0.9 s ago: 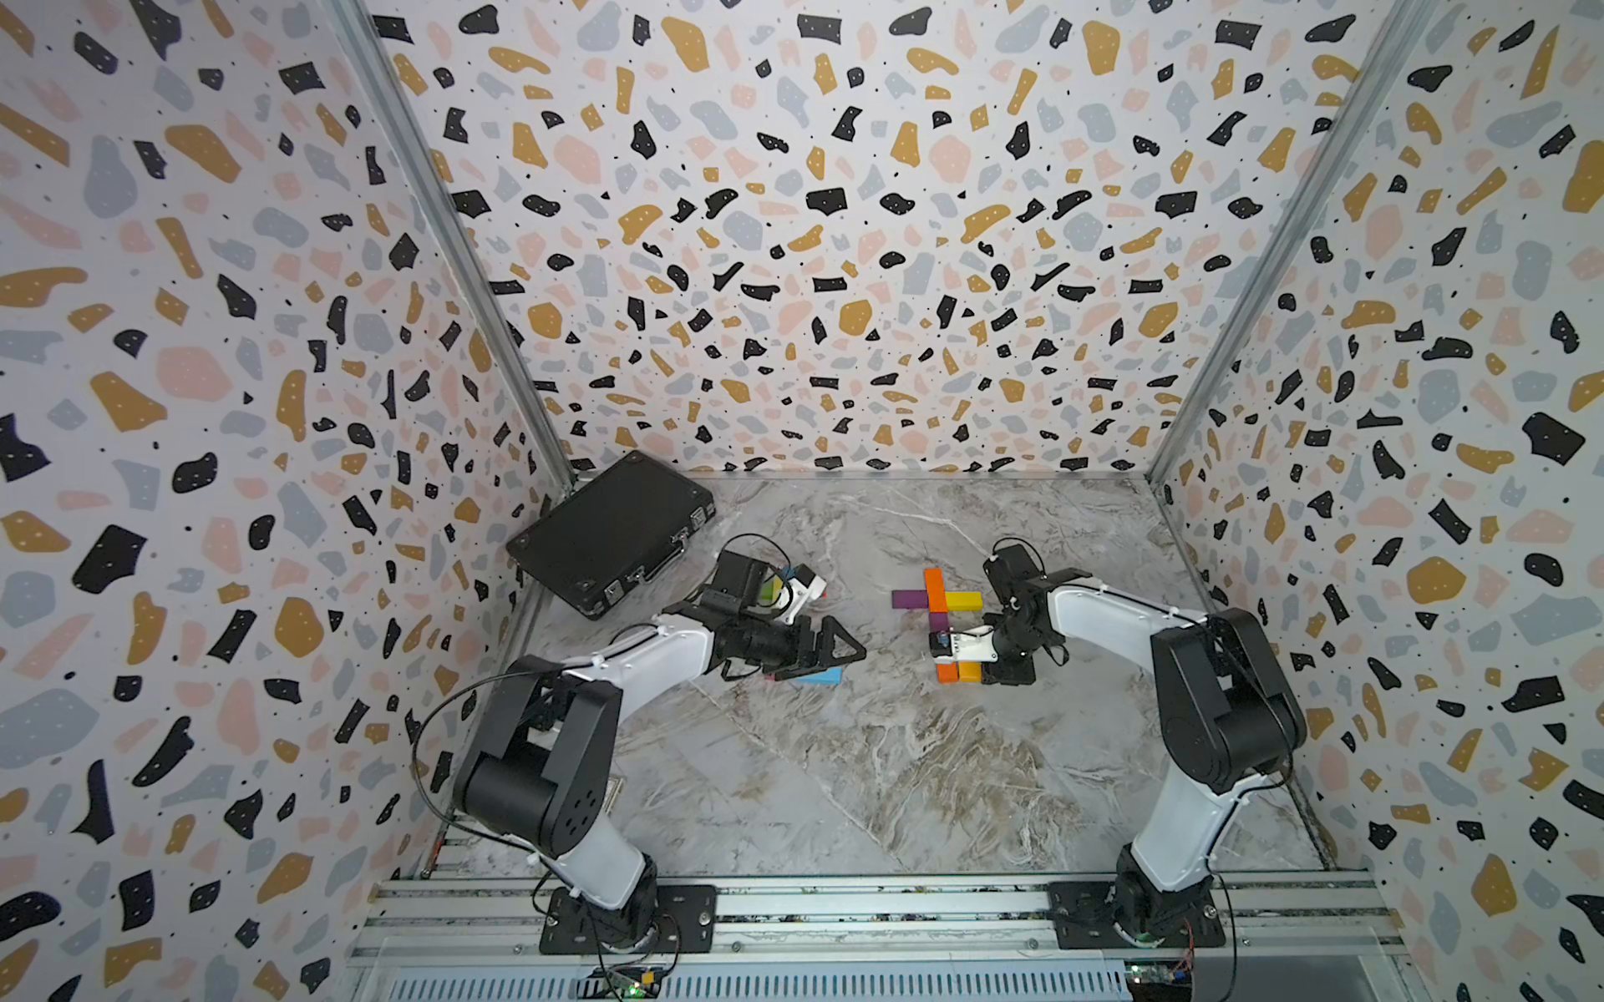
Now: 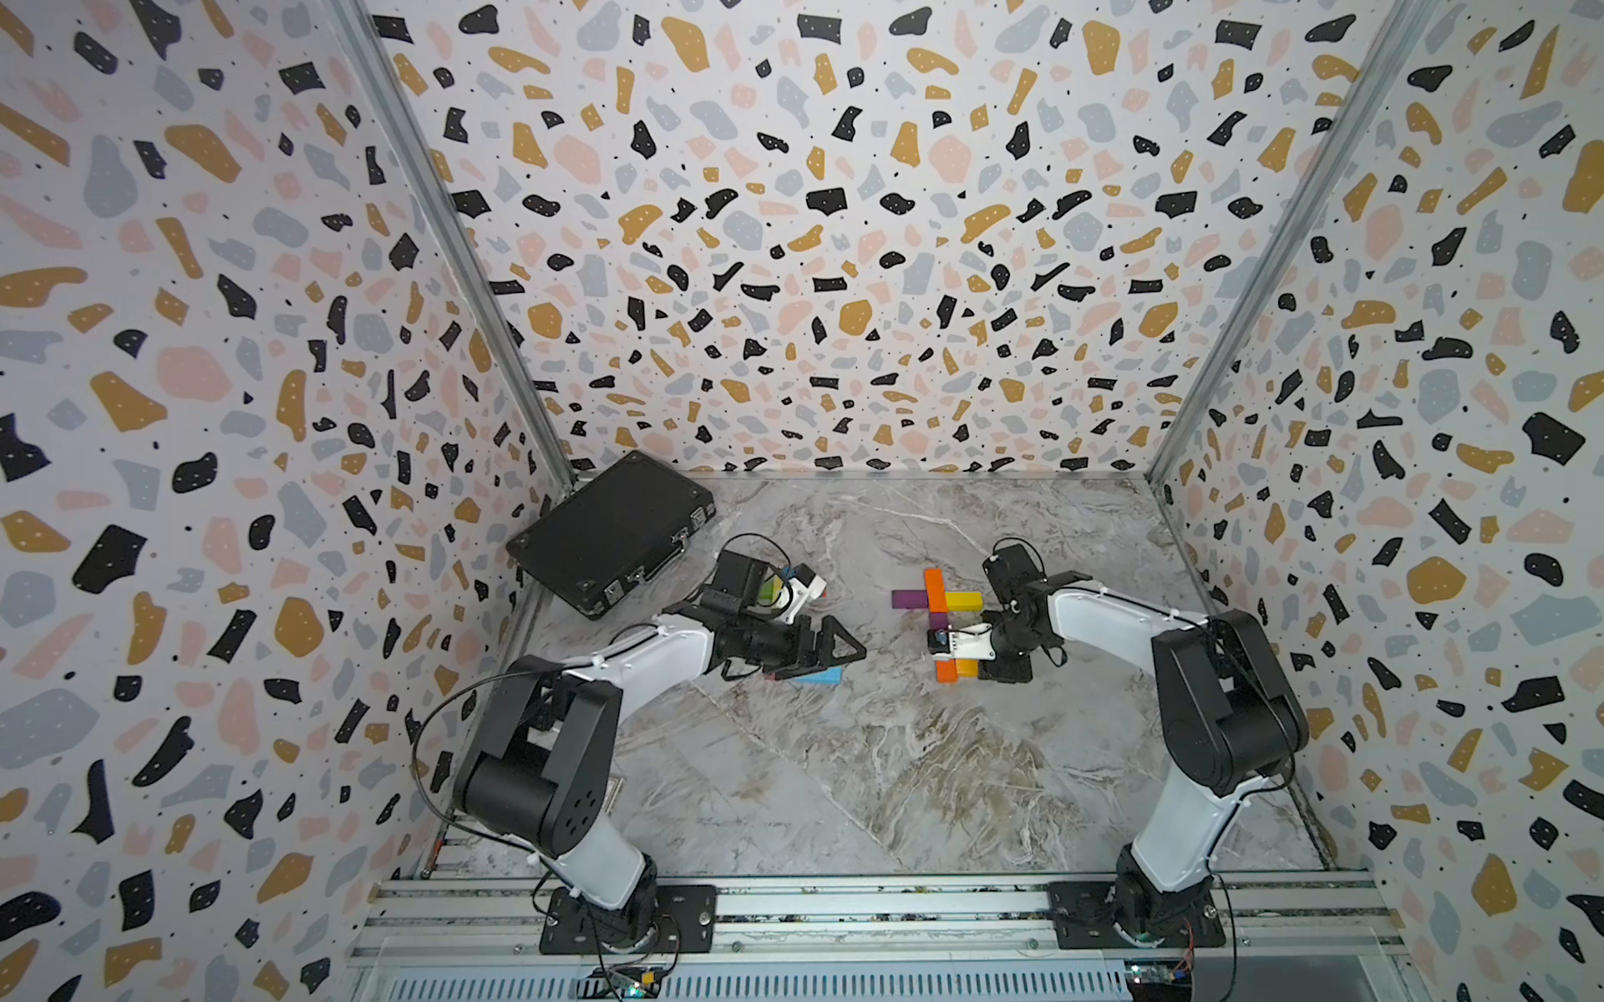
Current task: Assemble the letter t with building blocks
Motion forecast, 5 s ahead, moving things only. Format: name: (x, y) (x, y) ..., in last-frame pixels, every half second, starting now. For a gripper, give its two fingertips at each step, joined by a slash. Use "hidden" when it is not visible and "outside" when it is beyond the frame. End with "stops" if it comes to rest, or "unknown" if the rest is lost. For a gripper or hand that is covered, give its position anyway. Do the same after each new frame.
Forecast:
left gripper: (865, 654)/(835, 664) (865, 654)/(835, 664) (865, 654)/(835, 664) (865, 654)/(835, 664) (869, 650)/(841, 660) (889, 641)/(871, 650) (900, 654)/(888, 661) (902, 655)/(892, 660) (912, 659)/(902, 664) (920, 664)/(910, 669) (928, 663)/(919, 669)
right gripper: (980, 674)/(982, 656) (982, 676)/(985, 659) (982, 681)/(985, 661) (982, 680)/(985, 660) (990, 670)/(987, 650) (1024, 663)/(1008, 637) (1019, 683)/(1012, 660) (1009, 685)/(1002, 663) (1005, 681)/(1000, 659) stops

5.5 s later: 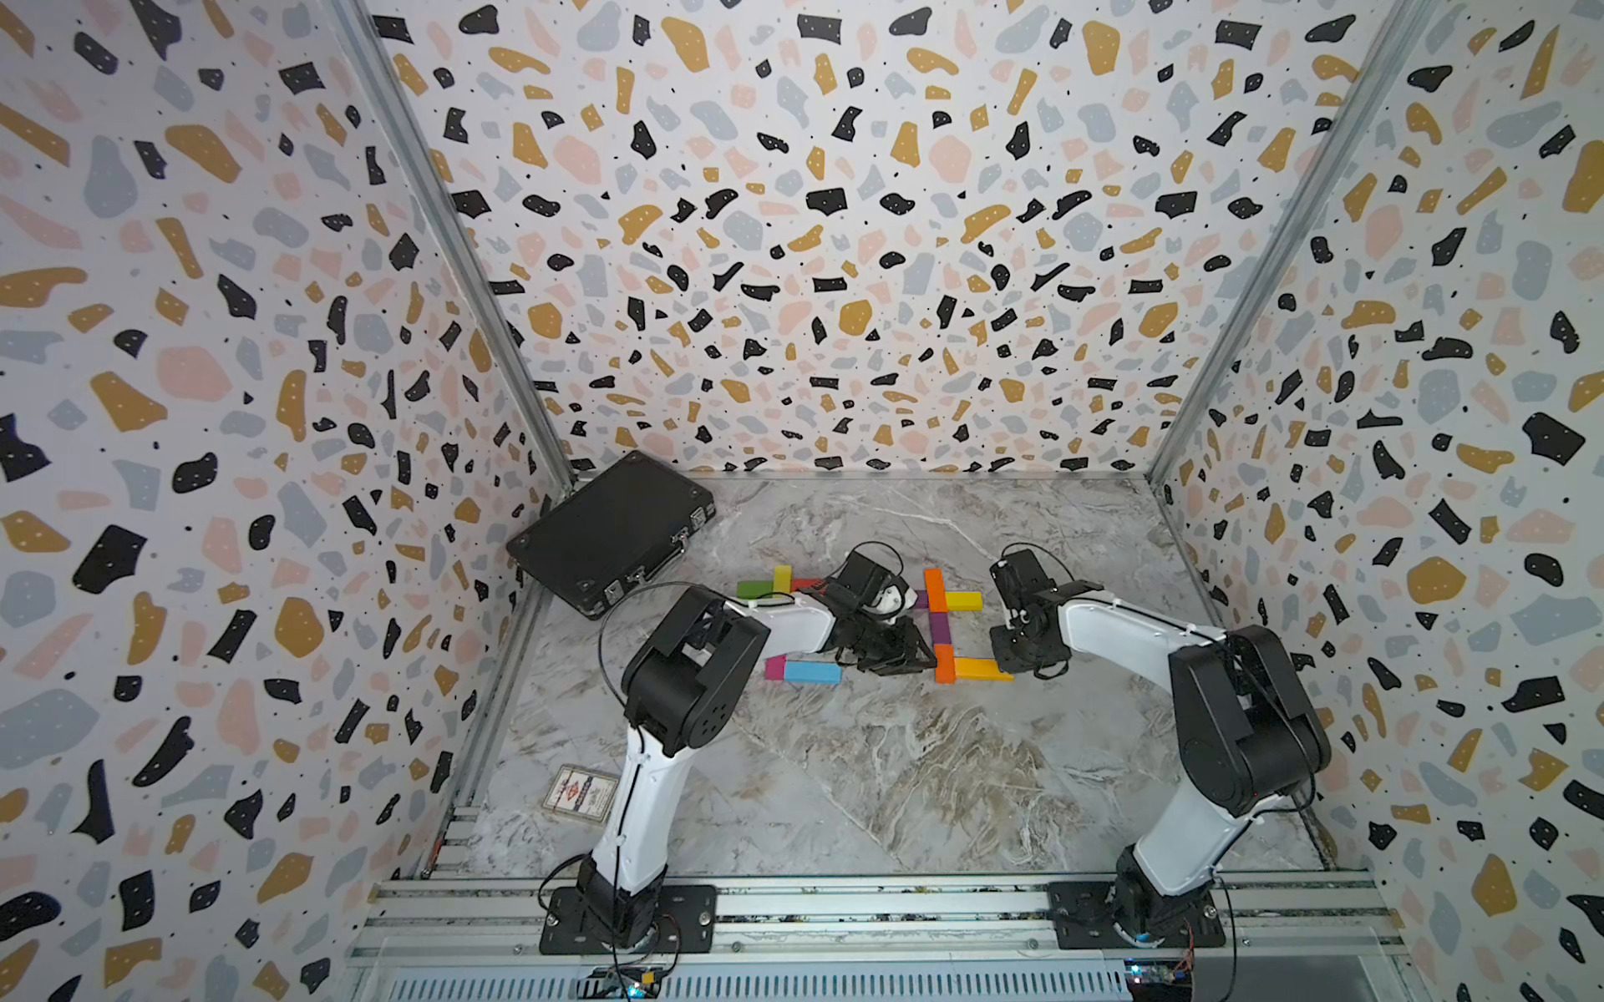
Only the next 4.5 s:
left gripper: (935, 661)/(927, 669) (943, 664)/(931, 671) (940, 661)/(926, 670) (854, 643)/(844, 663) (721, 628)/(734, 657) (622, 659)/(712, 659) (619, 641)/(710, 634) (608, 645)/(701, 634) (616, 641)/(708, 634) (619, 630)/(707, 627)
right gripper: (1000, 669)/(995, 649) (1005, 667)/(998, 647) (1012, 663)/(1004, 642) (1029, 673)/(1025, 645) (1050, 682)/(1065, 652) (1060, 649)/(1146, 645) (1067, 632)/(1154, 637) (1078, 637)/(1166, 652) (1072, 625)/(1162, 640) (1057, 625)/(1149, 629)

